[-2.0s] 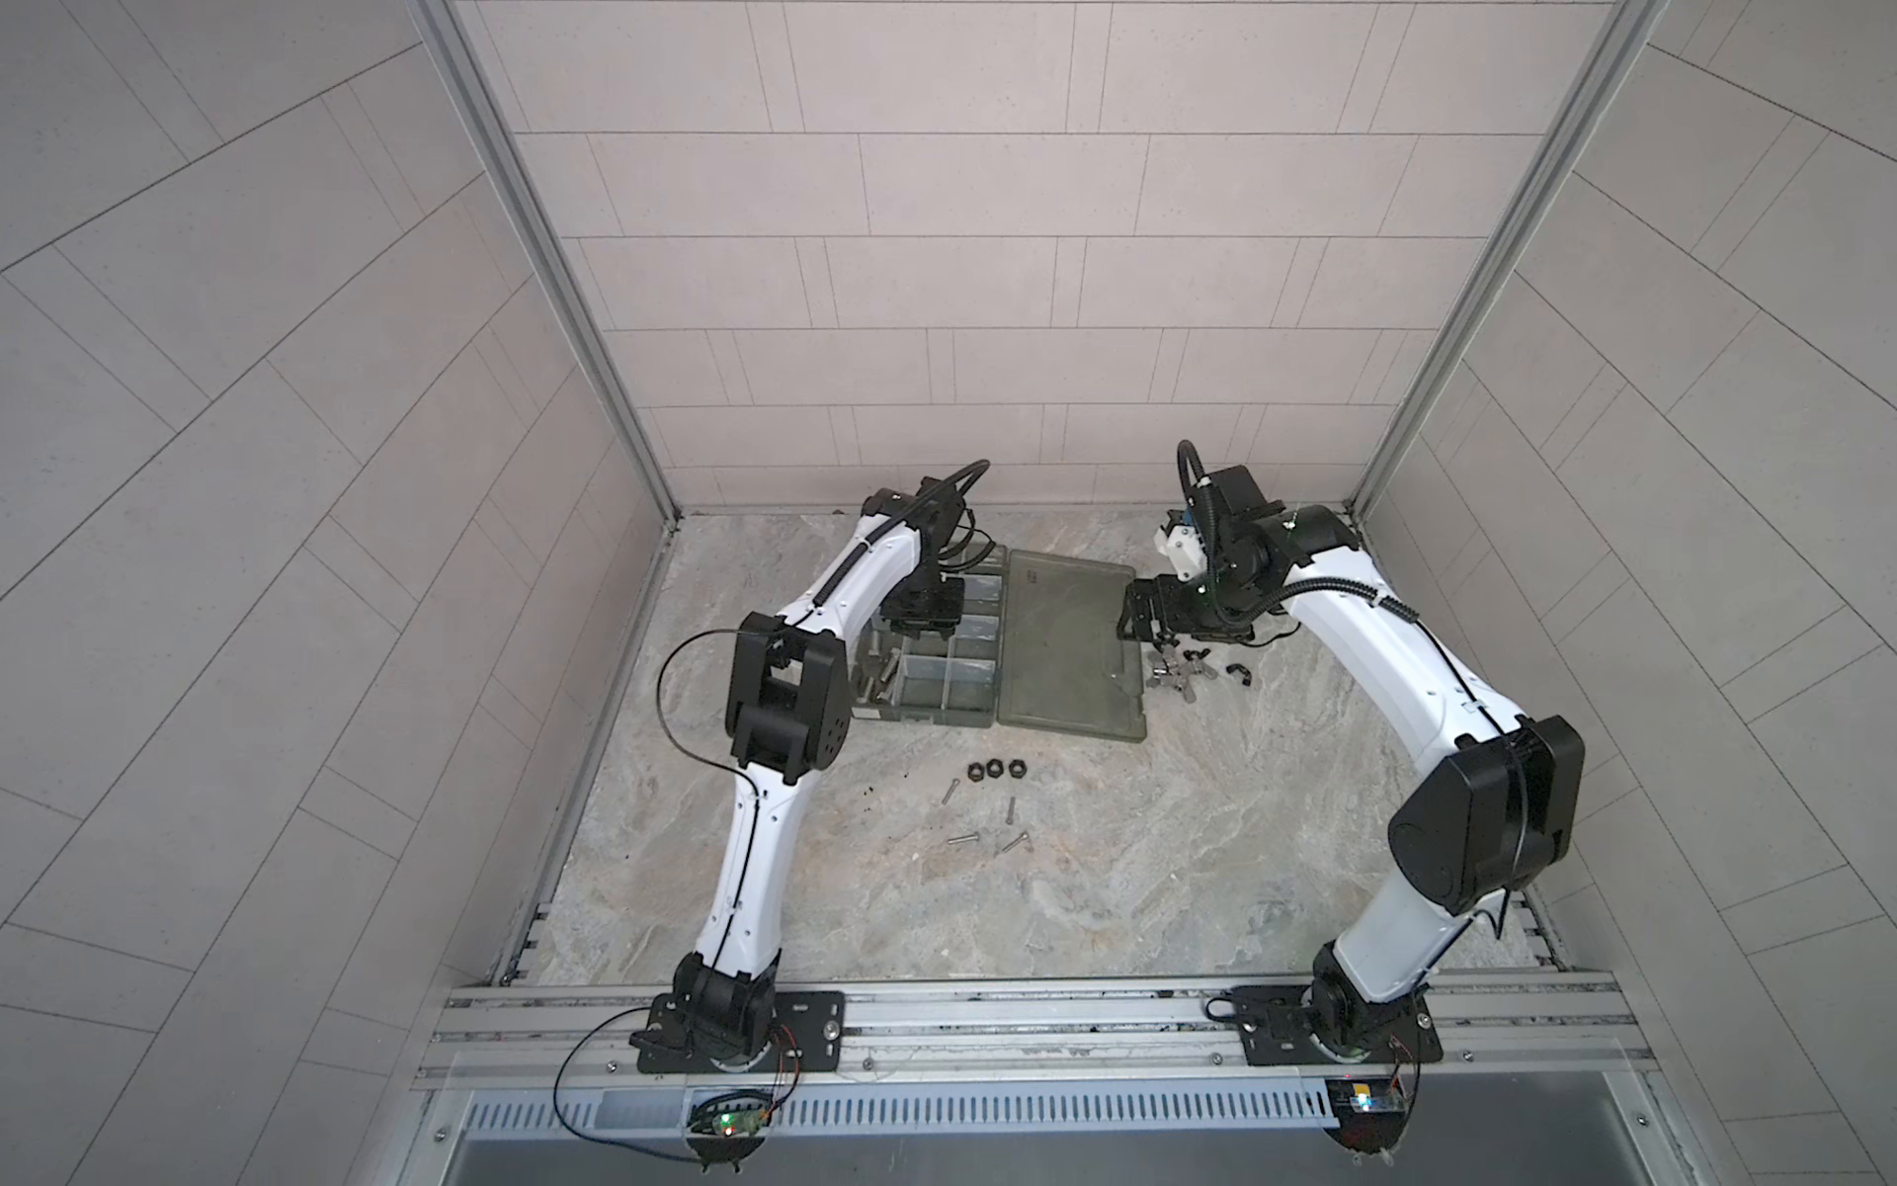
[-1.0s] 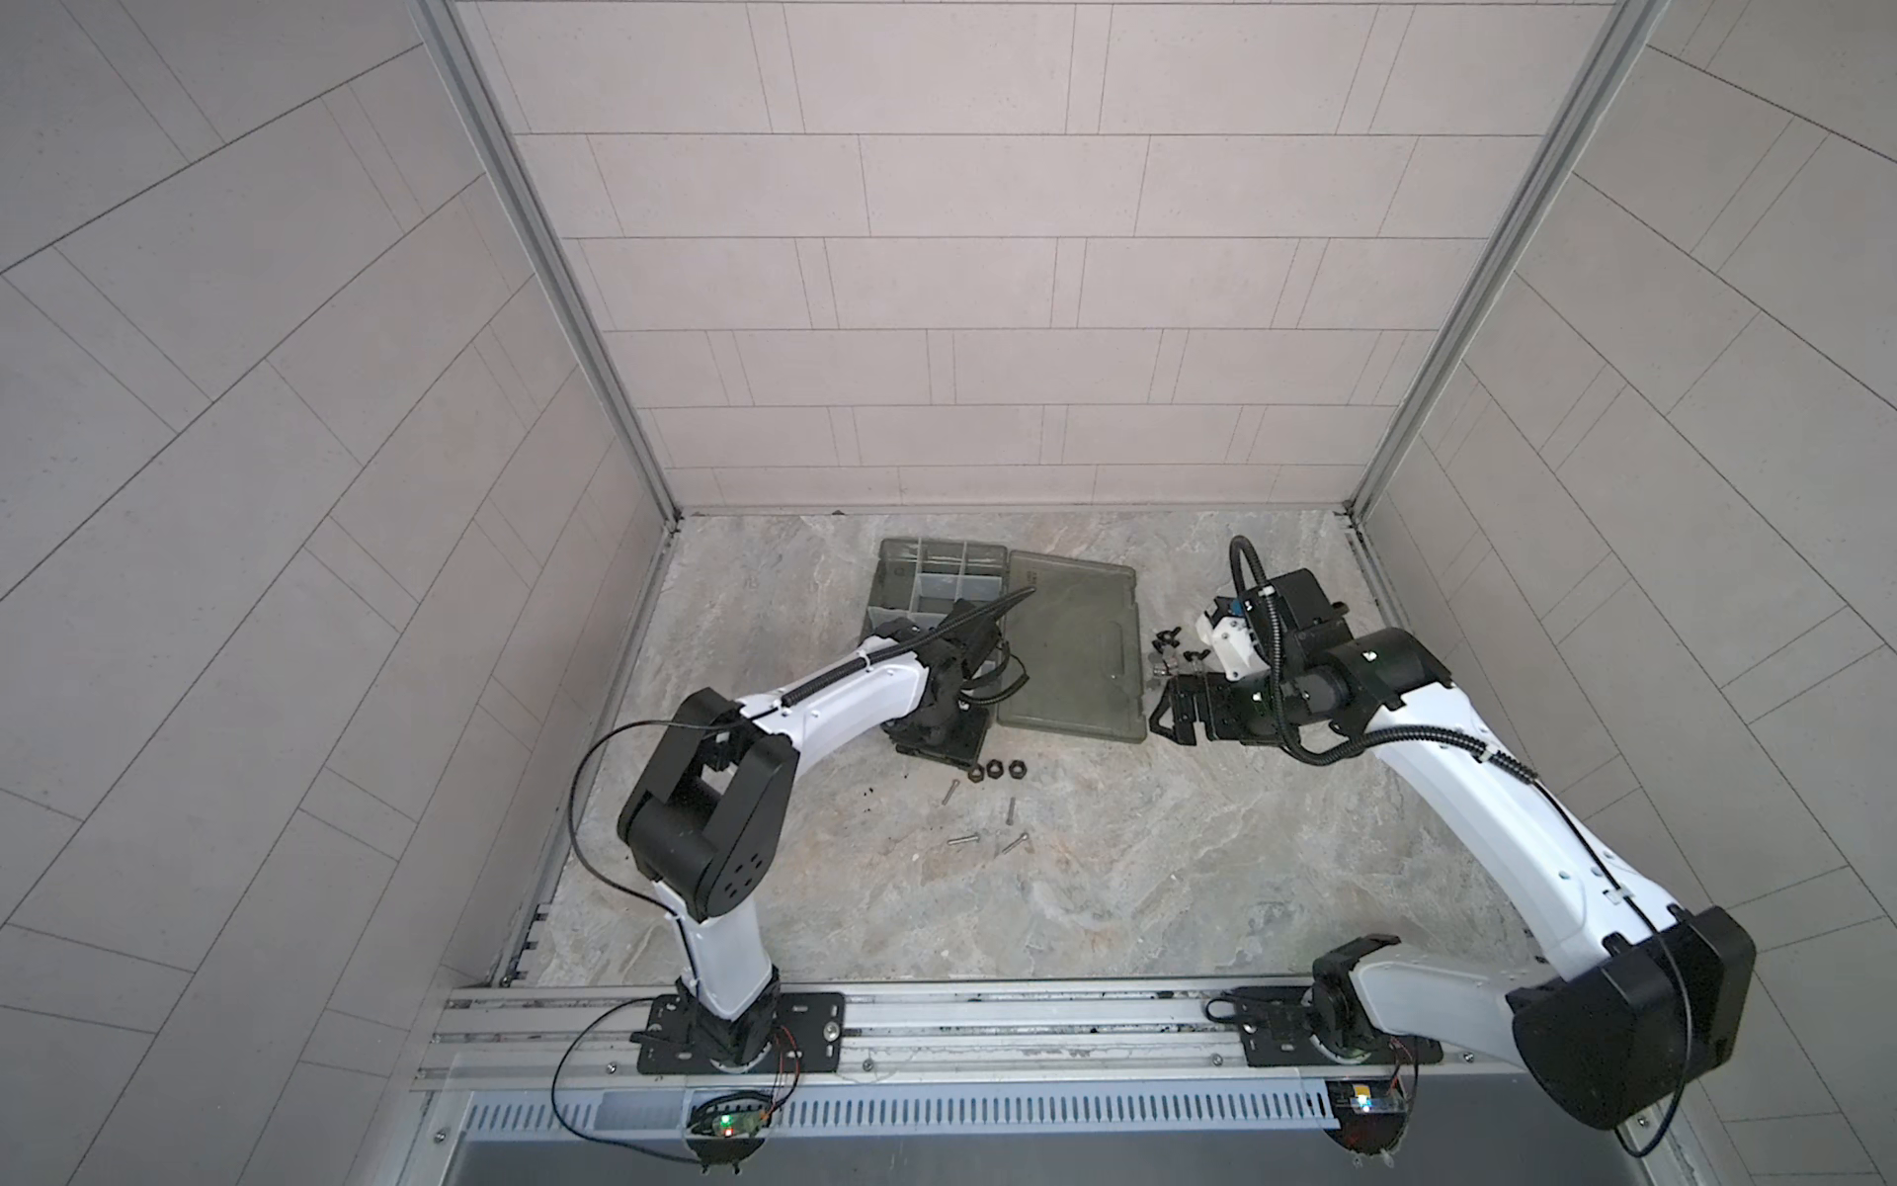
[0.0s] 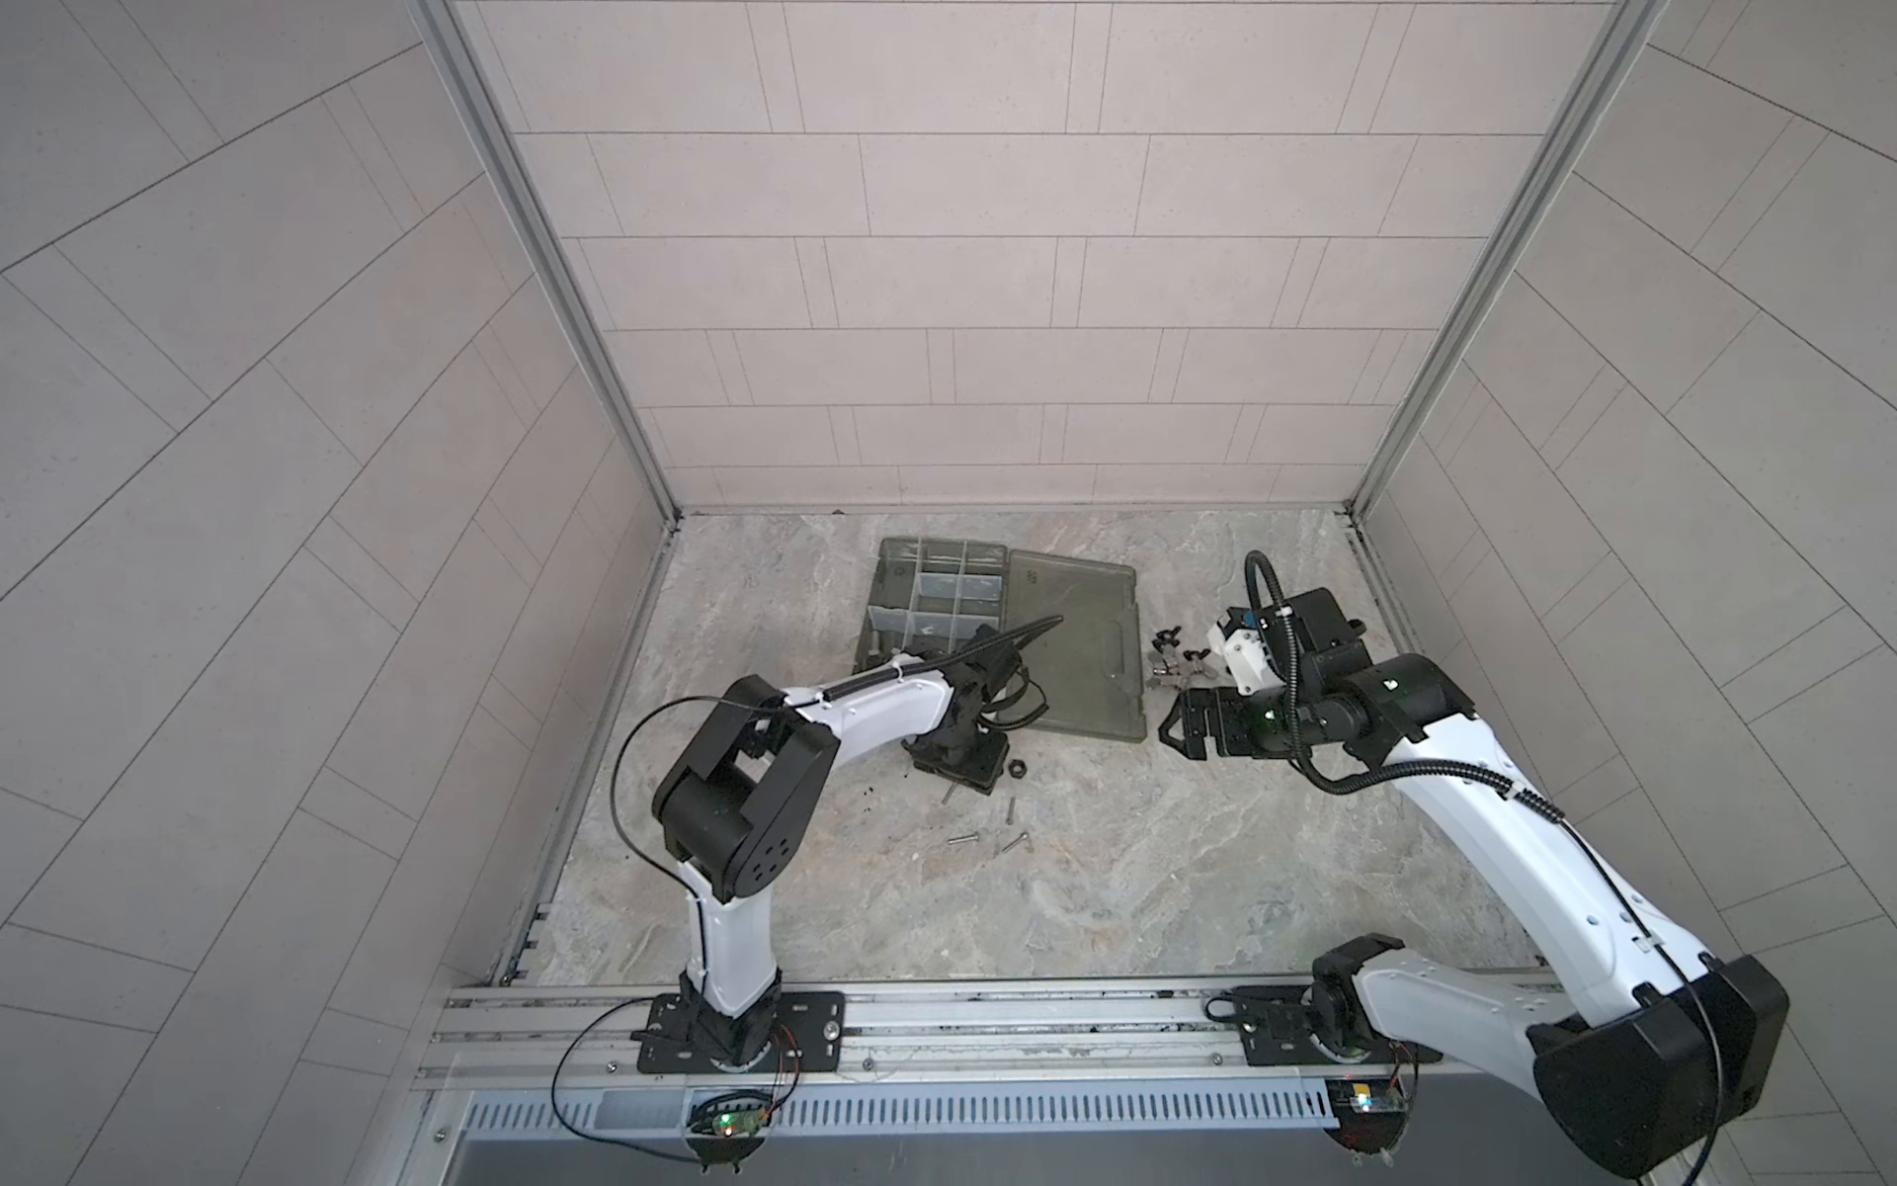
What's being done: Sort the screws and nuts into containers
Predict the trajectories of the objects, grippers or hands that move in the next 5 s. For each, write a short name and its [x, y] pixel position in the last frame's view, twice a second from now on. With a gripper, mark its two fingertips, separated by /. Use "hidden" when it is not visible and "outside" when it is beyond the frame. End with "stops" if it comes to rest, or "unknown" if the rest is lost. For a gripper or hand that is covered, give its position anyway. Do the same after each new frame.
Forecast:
left gripper: [952, 765]/[975, 774] [957, 765]/[978, 774] [963, 767]/[978, 773] [956, 751]/[971, 757] [919, 697]/[934, 701] [900, 672]/[915, 675] [912, 662]/[927, 665] [916, 639]/[933, 642] [907, 631]/[929, 634] [931, 692]/[955, 698] [954, 757]/[978, 765]
right gripper: [1159, 732]/[1165, 747] [1162, 729]/[1168, 744] [1161, 729]/[1167, 744] [1157, 723]/[1163, 738] [1150, 706]/[1156, 720] [1137, 685]/[1143, 700] [1127, 671]/[1133, 686] [1118, 648]/[1124, 660] [1120, 649]/[1126, 661] [1141, 696]/[1146, 710] [1157, 727]/[1163, 742]

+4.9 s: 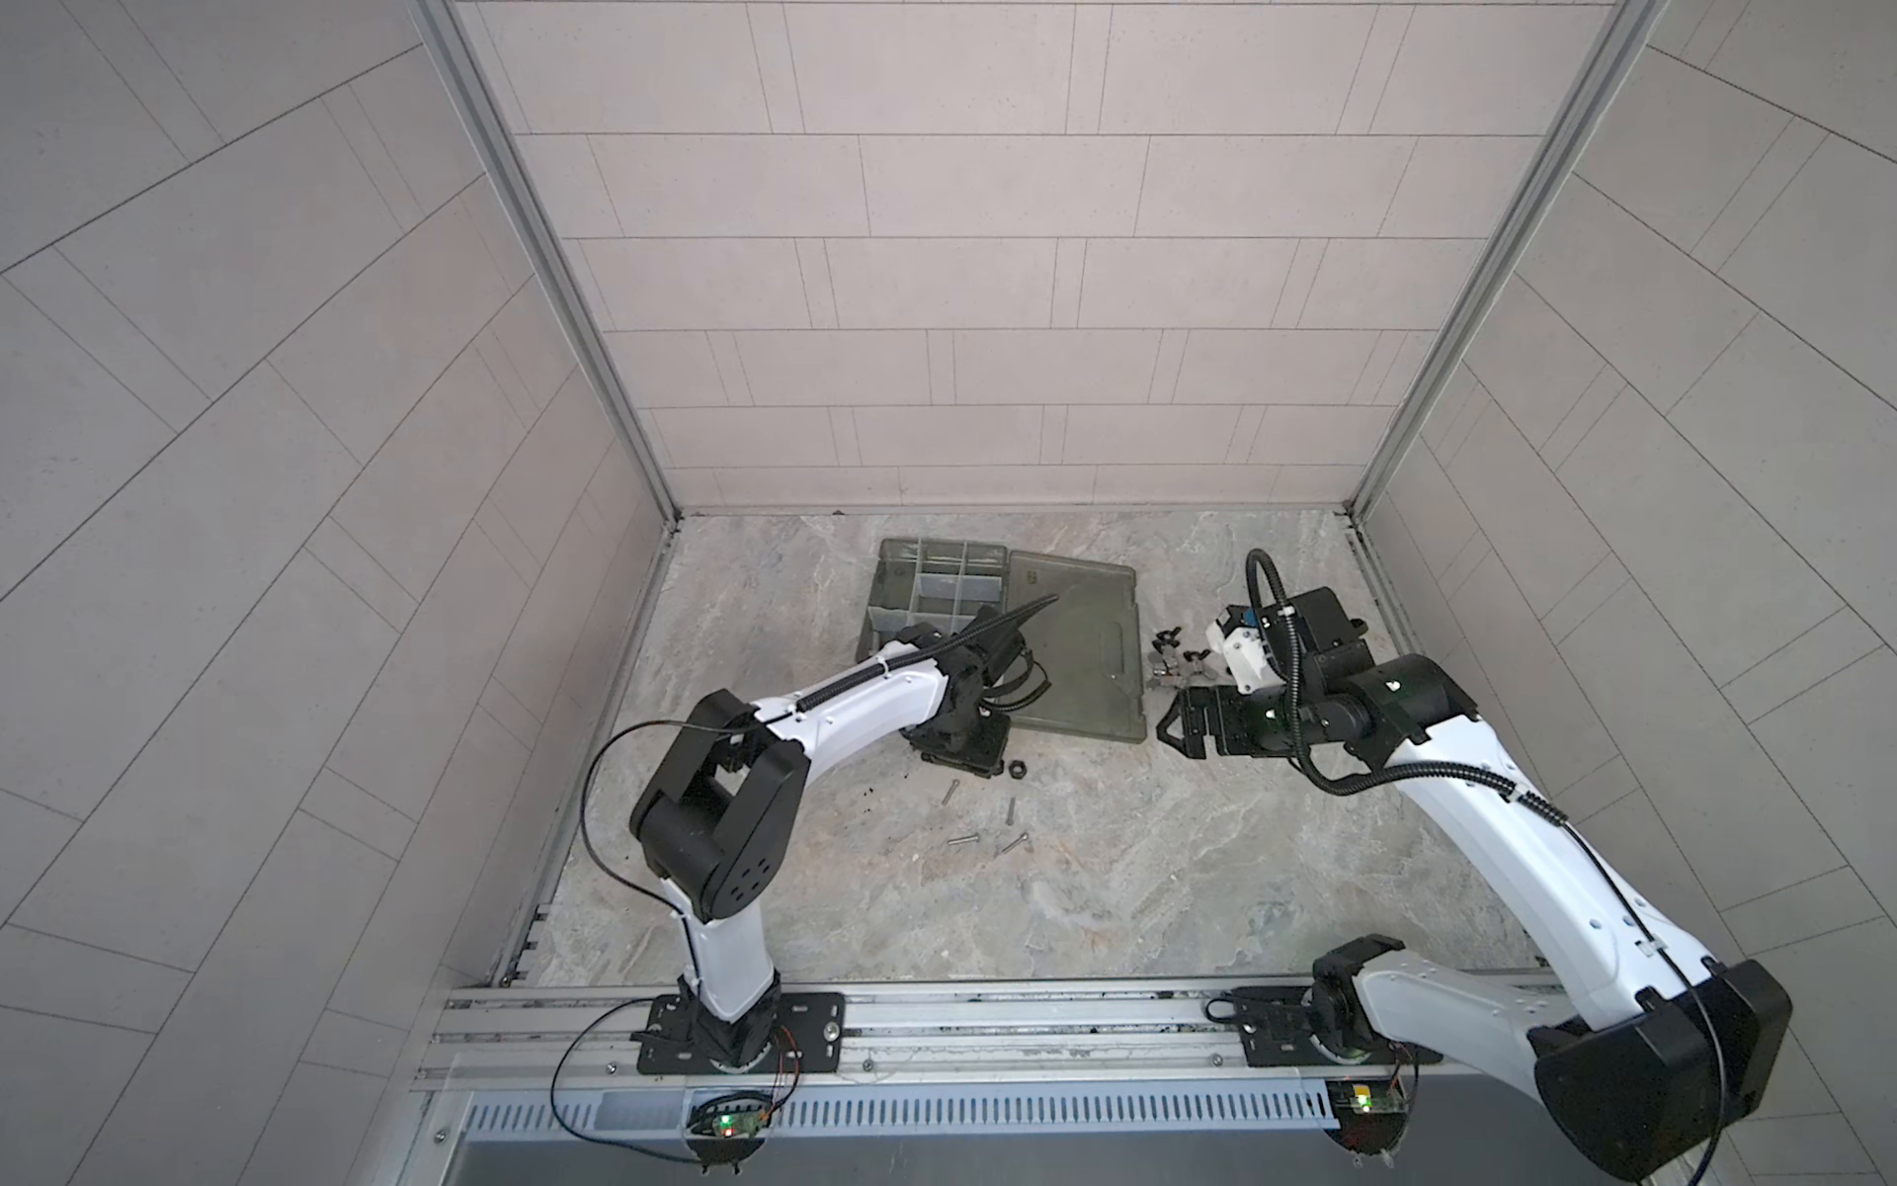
black nut 2: [996, 765] hidden hidden hidden [996, 765] [994, 748] hidden hidden [937, 643] hidden hidden
left gripper: [952, 756]/[975, 765] [967, 763]/[991, 768] [973, 767]/[997, 773] [983, 765]/[1002, 771] [986, 765]/[1004, 771] [985, 745]/[1003, 751] [965, 677]/[980, 683] [935, 643]/[952, 647] [917, 632]/[939, 634] [947, 648]/[971, 653] [977, 729]/[1000, 735]
right gripper: [1156, 726]/[1162, 741] [1165, 732]/[1171, 747] [1167, 732]/[1173, 747] [1168, 732]/[1174, 747] [1170, 735]/[1176, 749] [1169, 733]/[1175, 748] [1157, 706]/[1163, 721] [1139, 670]/[1145, 685] [1126, 650]/[1132, 663] [1138, 676]/[1144, 690] [1158, 719]/[1164, 733]

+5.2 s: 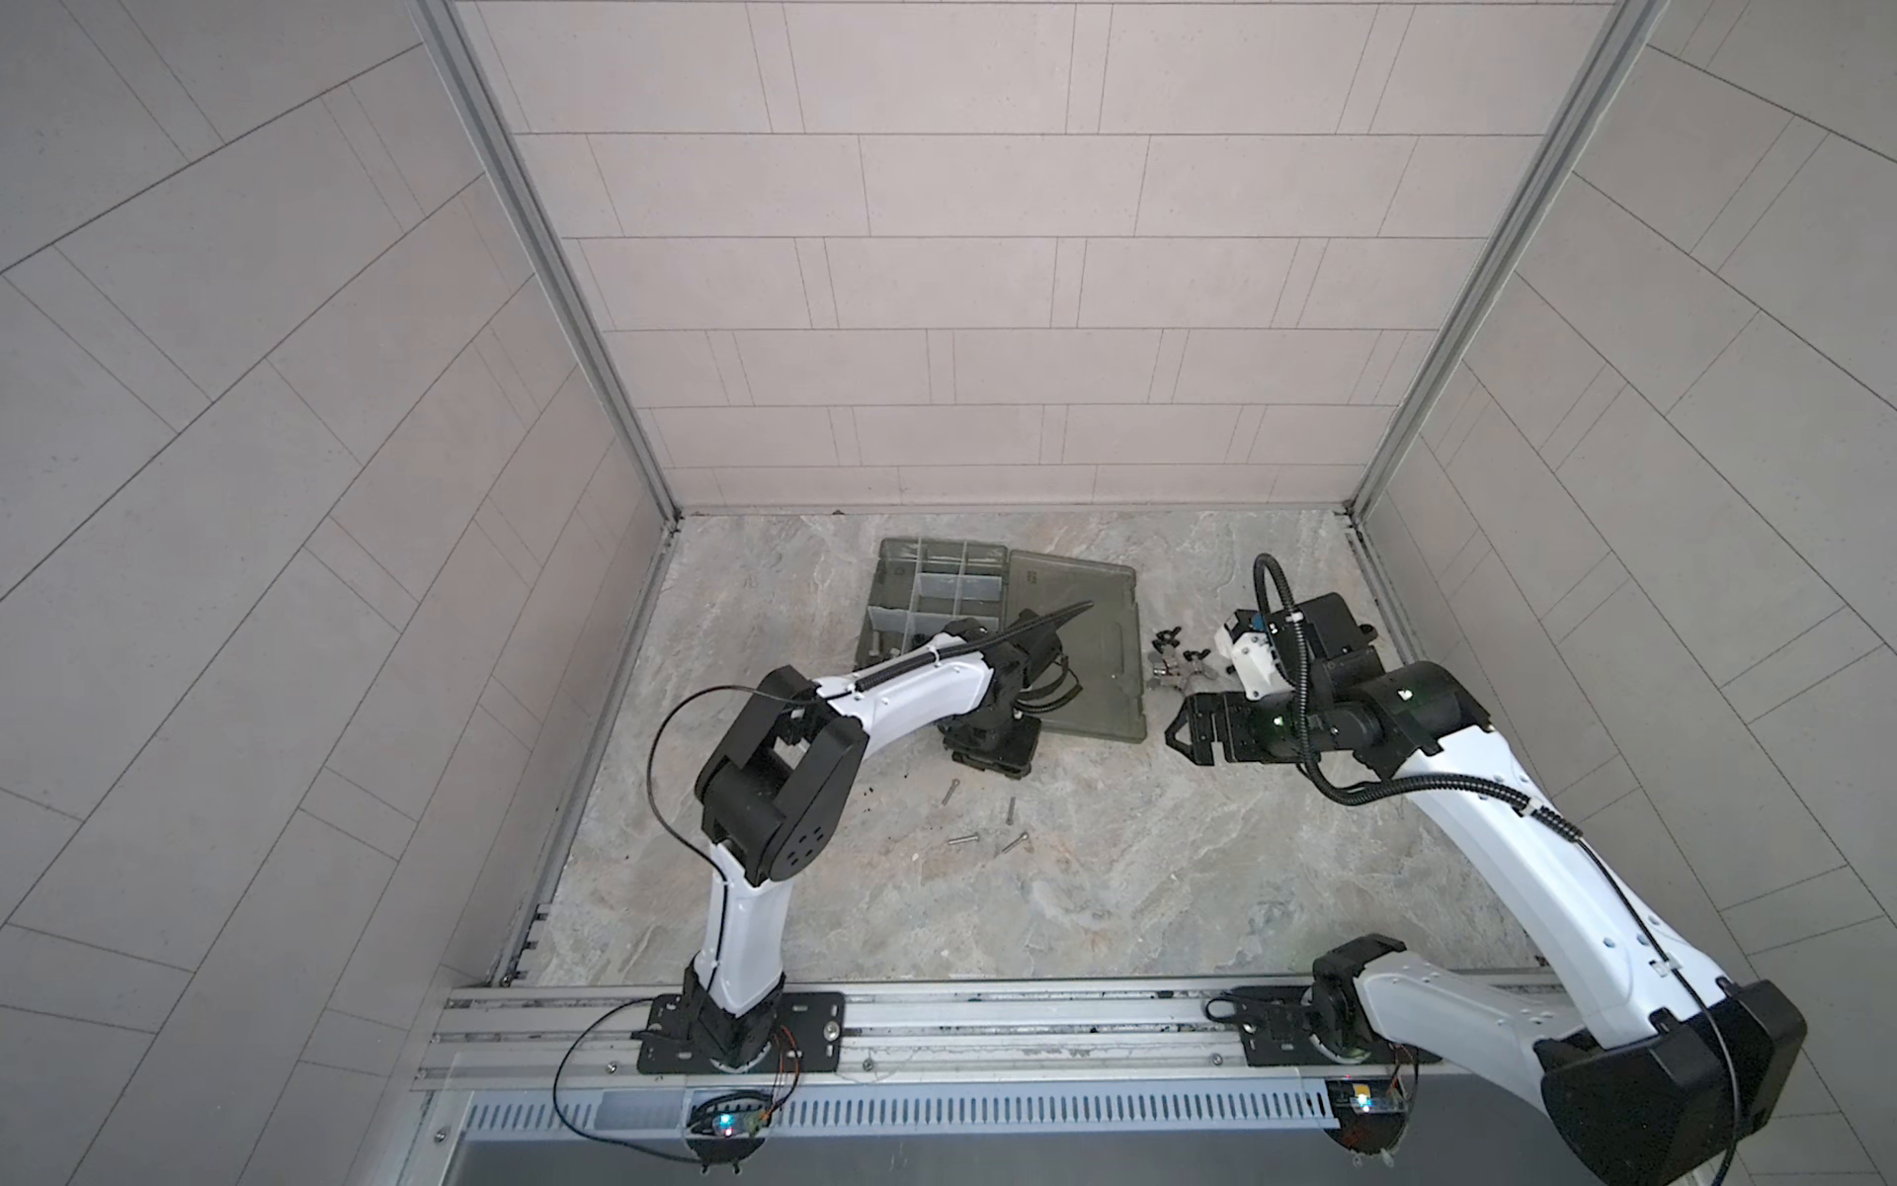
left gripper: [984, 762]/[1008, 768] [999, 764]/[1023, 770] [1006, 765]/[1029, 771] [1012, 765]/[1029, 771] [1014, 758]/[1029, 764] [989, 705]/[1004, 711] [930, 629]/[945, 632] [911, 622]/[929, 625] [905, 643]/[927, 646] [901, 695]/[924, 698] [898, 777]/[922, 780]
right gripper: [1165, 732]/[1171, 747] [1175, 742]/[1181, 757] [1180, 744]/[1186, 759] [1180, 744]/[1186, 759] [1181, 742]/[1187, 757] [1176, 725]/[1181, 740] [1155, 688]/[1161, 703] [1137, 661]/[1143, 674] [1133, 660]/[1139, 673] [1150, 698]/[1157, 713] [1153, 720]/[1159, 735]

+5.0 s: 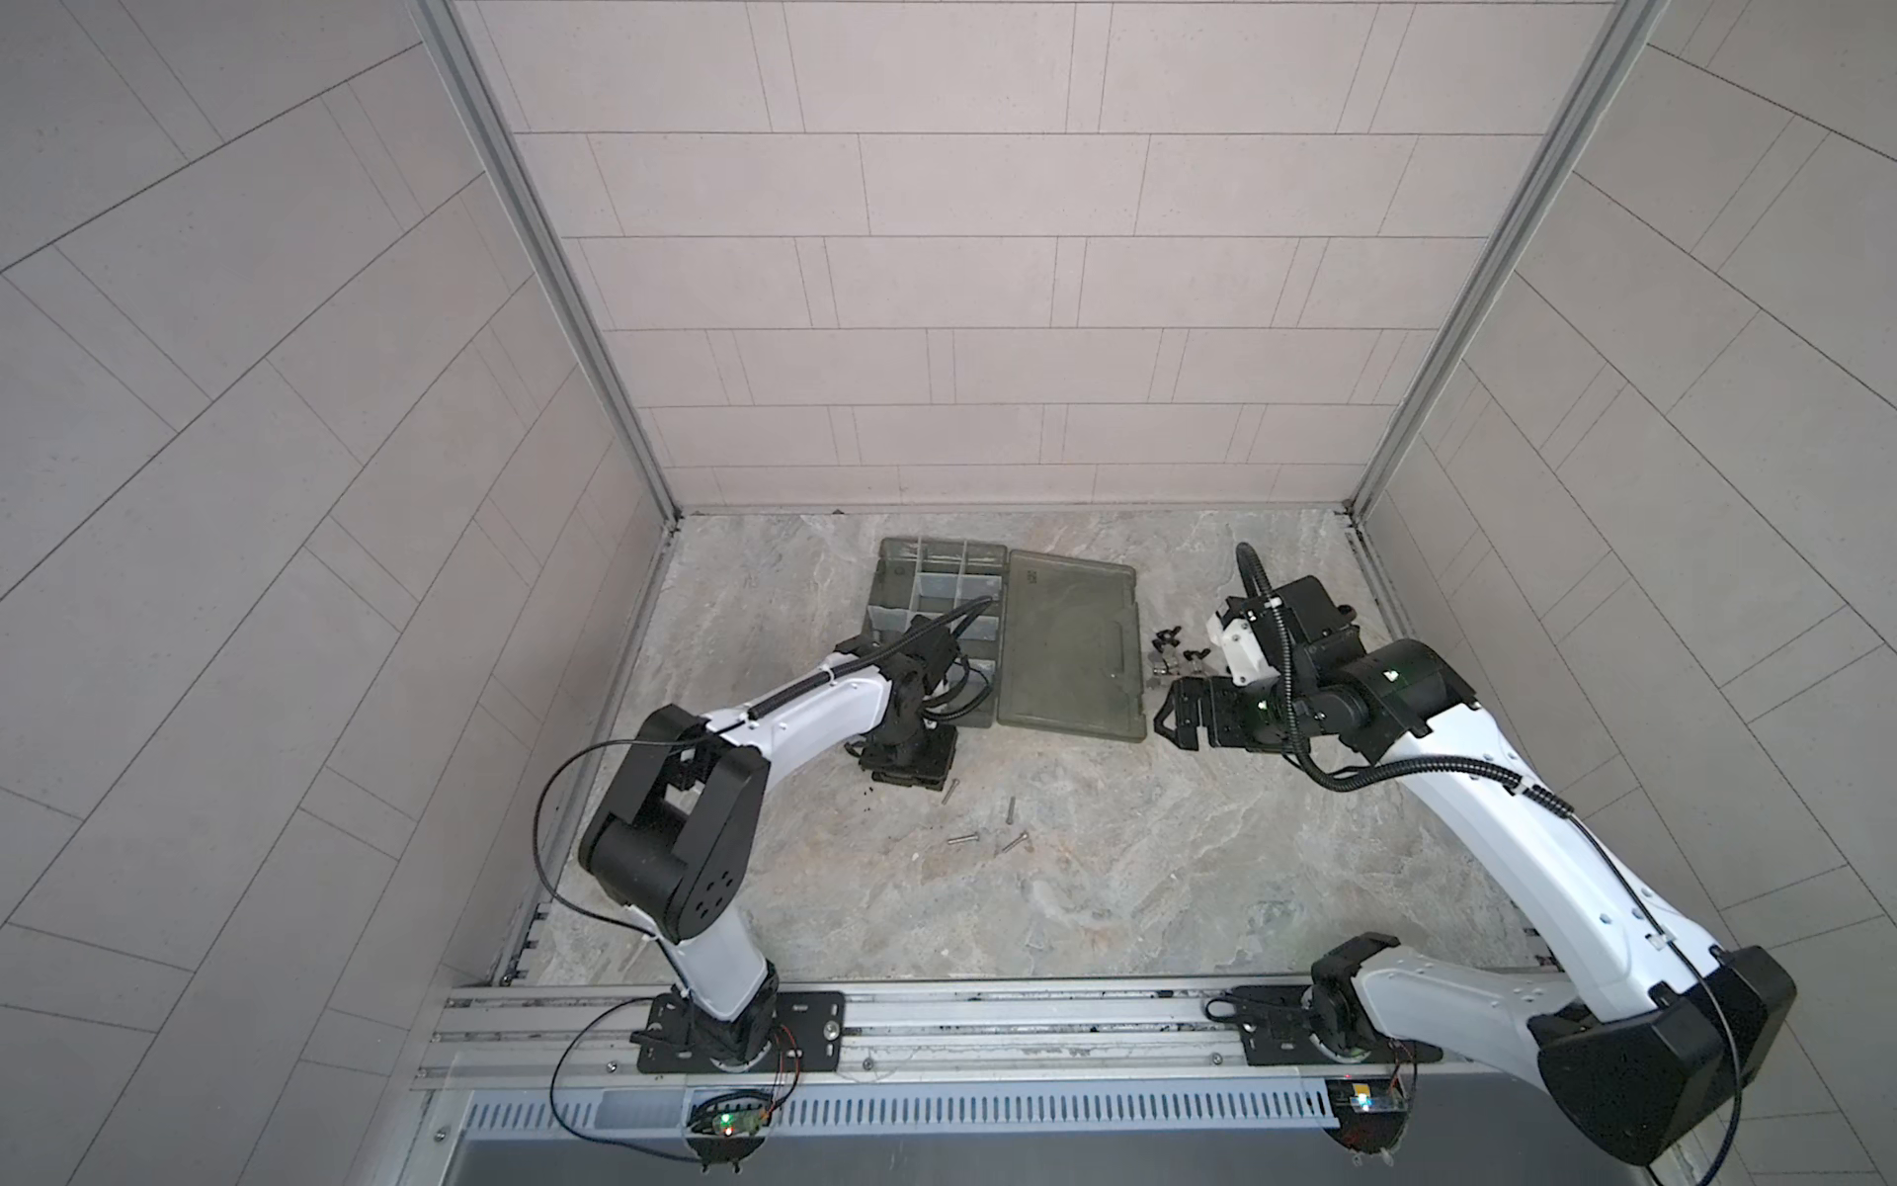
left gripper: [898, 777]/[922, 780] [910, 780]/[934, 783] [923, 785]/[946, 792] [933, 788]/[952, 796] [941, 783]/[952, 790] [940, 725]/[948, 730] [915, 681]/[924, 684] [912, 678]/[925, 681] [907, 683]/[929, 688] [933, 720]/[956, 726] [979, 779]/[1003, 786]

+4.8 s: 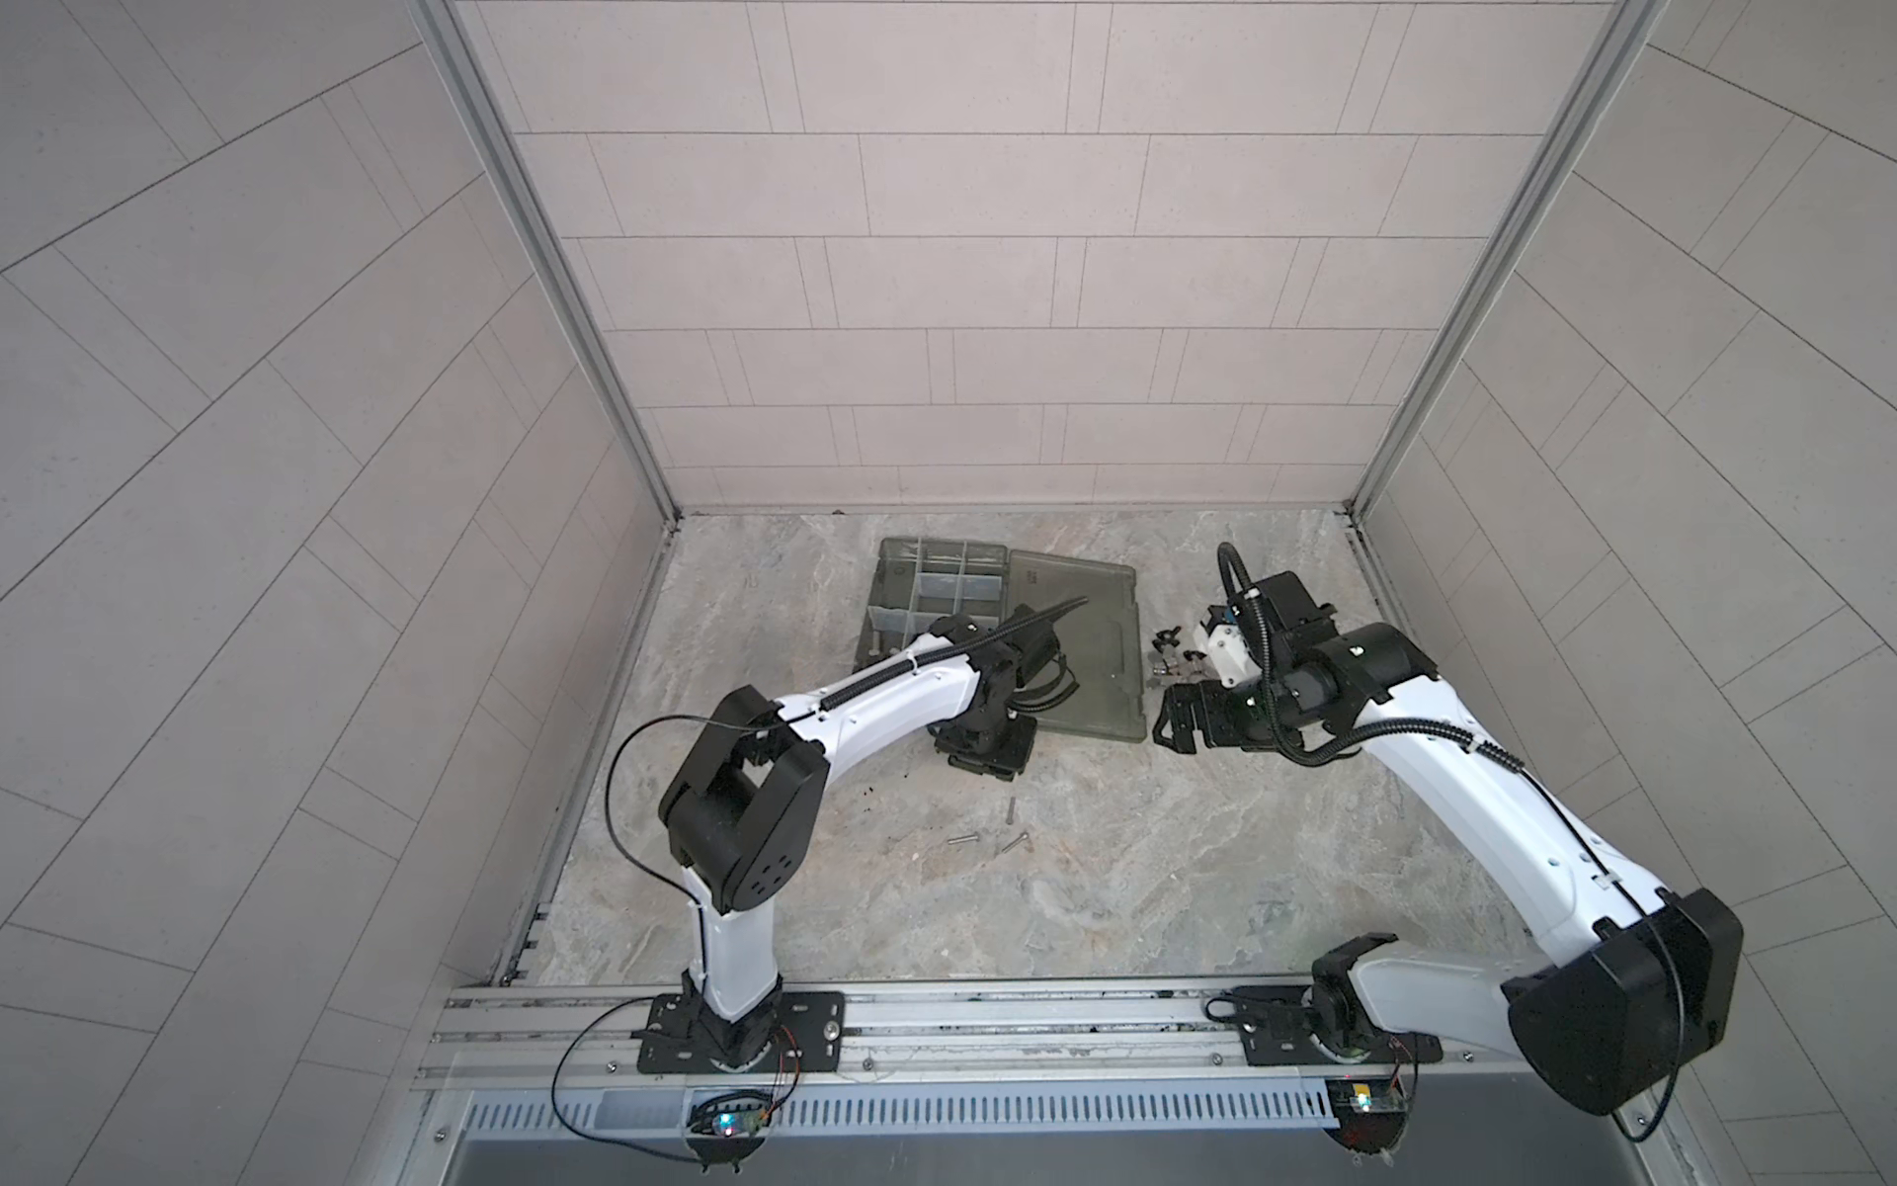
left gripper: [975, 765]/[999, 771] [985, 800]/[1009, 808] [989, 806]/[1013, 815] [993, 807]/[1012, 815] [997, 809]/[1009, 815] [986, 782]/[994, 788] [965, 740]/[974, 746] [926, 679]/[935, 683] [916, 671]/[925, 674] [911, 673]/[929, 676] [886, 717]/[909, 721]
right gripper: [1153, 729]/[1159, 744] [1185, 747]/[1191, 762] [1199, 752]/[1205, 767] [1204, 756]/[1210, 771] [1206, 760]/[1212, 775] [1201, 753]/[1207, 768] [1192, 740]/[1198, 755] [1178, 718]/[1183, 732] stops

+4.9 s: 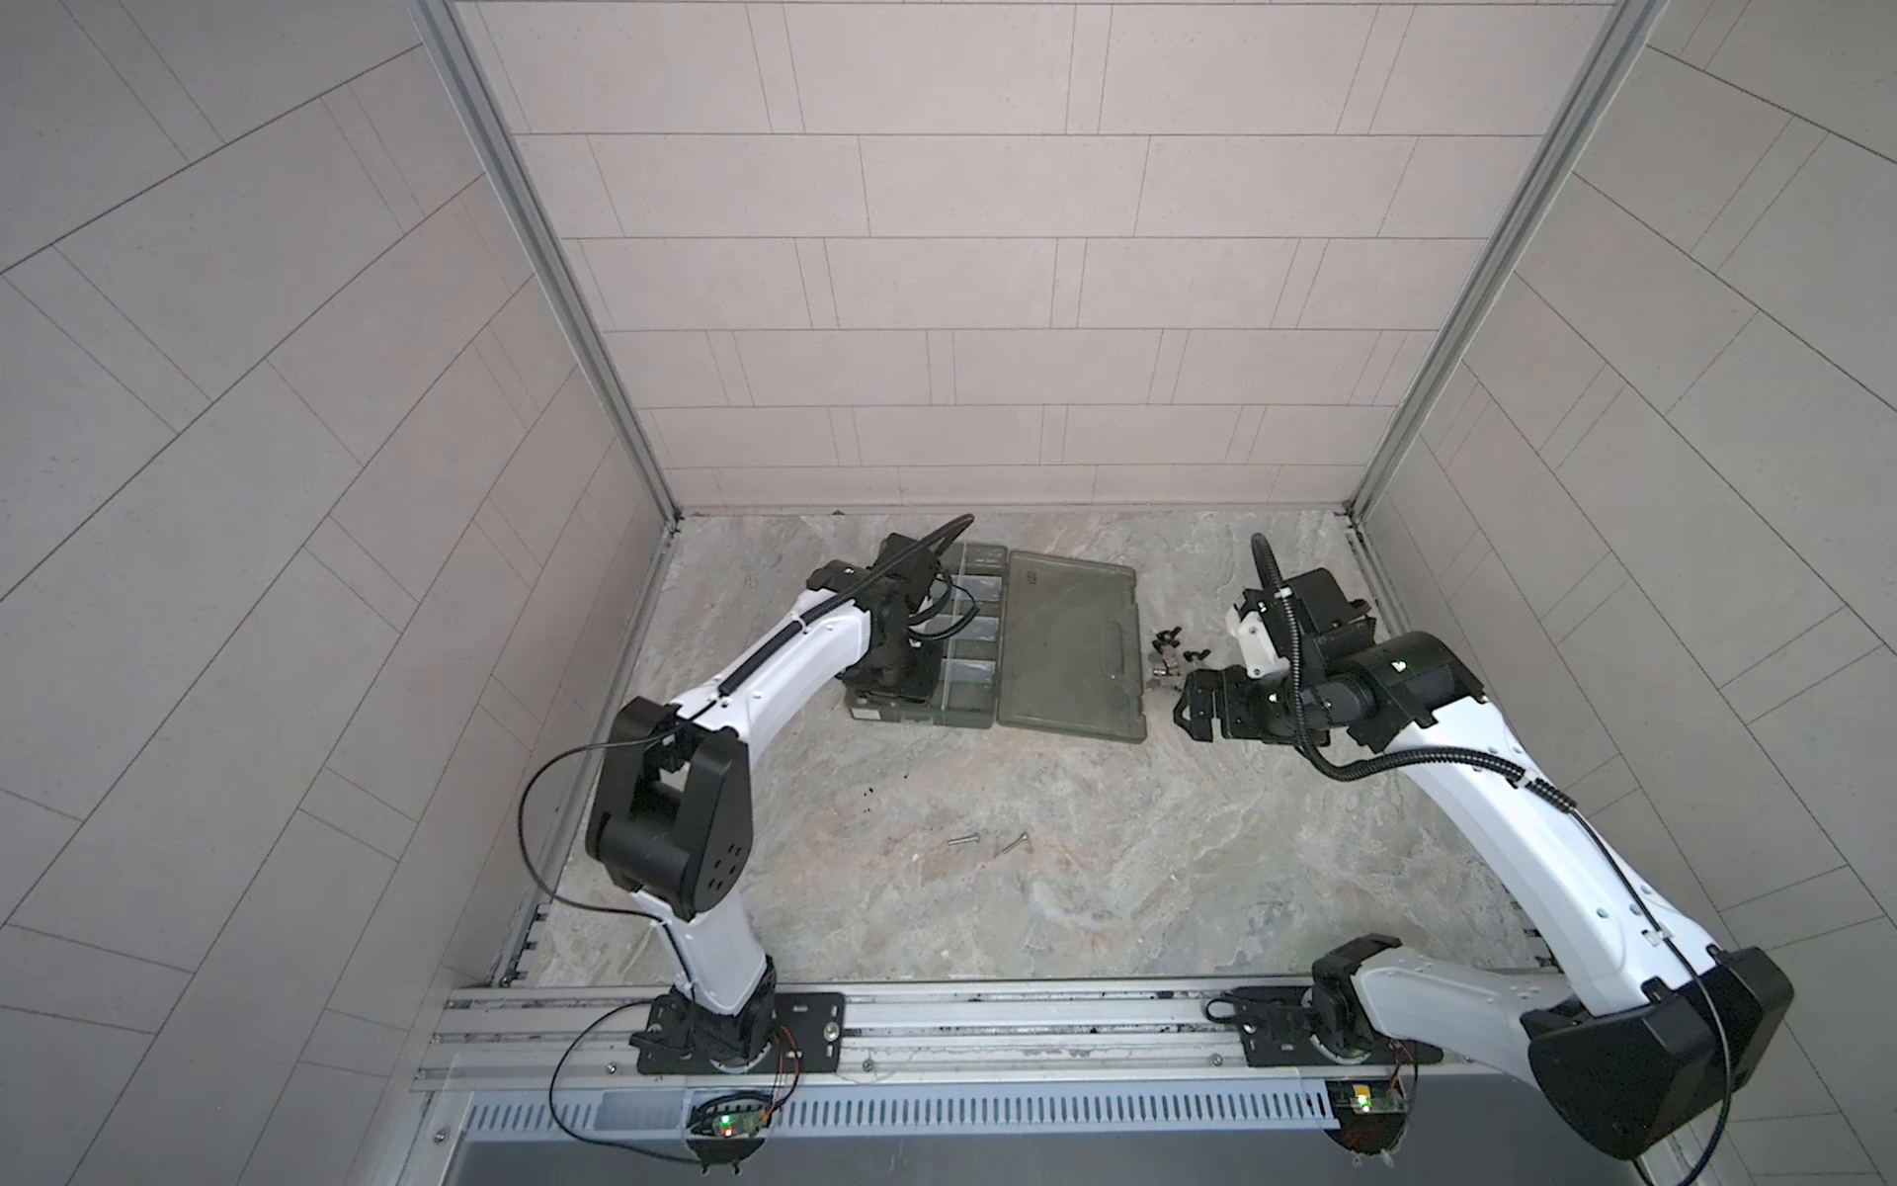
left gripper: [883, 694]/[907, 697] [897, 810]/[918, 819] [931, 832]/[952, 847] [942, 833]/[963, 848] [952, 833]/[965, 843] [967, 808]/[976, 814] [942, 739]/[951, 745] [920, 694]/[929, 700] [914, 689]/[929, 695] [909, 689]/[930, 696] [930, 747]/[951, 760]
right gripper: [1174, 712]/[1180, 726] [1171, 731]/[1177, 746] [1190, 749]/[1196, 764] [1203, 761]/[1209, 776] [1202, 762]/[1207, 777] [1195, 754]/[1201, 769] [1186, 737]/[1191, 752] stops

